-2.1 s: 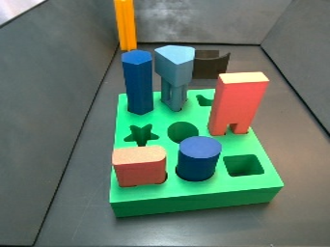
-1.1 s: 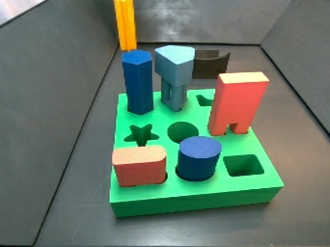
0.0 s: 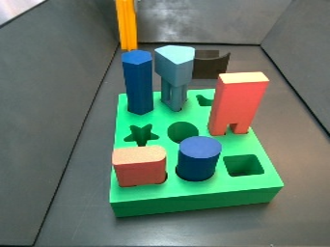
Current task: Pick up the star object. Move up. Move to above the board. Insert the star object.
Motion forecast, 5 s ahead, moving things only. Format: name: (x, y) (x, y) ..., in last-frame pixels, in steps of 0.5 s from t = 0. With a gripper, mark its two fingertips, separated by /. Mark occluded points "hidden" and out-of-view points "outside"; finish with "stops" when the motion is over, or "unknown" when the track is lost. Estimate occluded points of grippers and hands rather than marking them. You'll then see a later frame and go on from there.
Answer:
orange star peg: (127, 24) (127, 23) (127, 18) hidden hidden hidden hidden (136, 2) (141, 5) (147, 9) (151, 15)
gripper: (134, 11)/(122, 10) (135, 11)/(123, 10) outside outside outside outside outside outside outside outside outside

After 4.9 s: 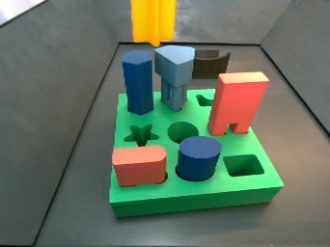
orange star peg: (153, 13) (143, 22) (139, 40) (142, 58) (143, 81) (145, 90) (141, 92) (137, 93) (133, 96) (131, 102) (131, 109)
gripper: outside outside outside (159, 36)/(137, 30) (157, 62)/(137, 54) (156, 76)/(140, 67) (150, 76)/(136, 65) (144, 77)/(137, 65) (139, 78)/(138, 65) (133, 88)/(131, 74) (133, 94)/(129, 79)

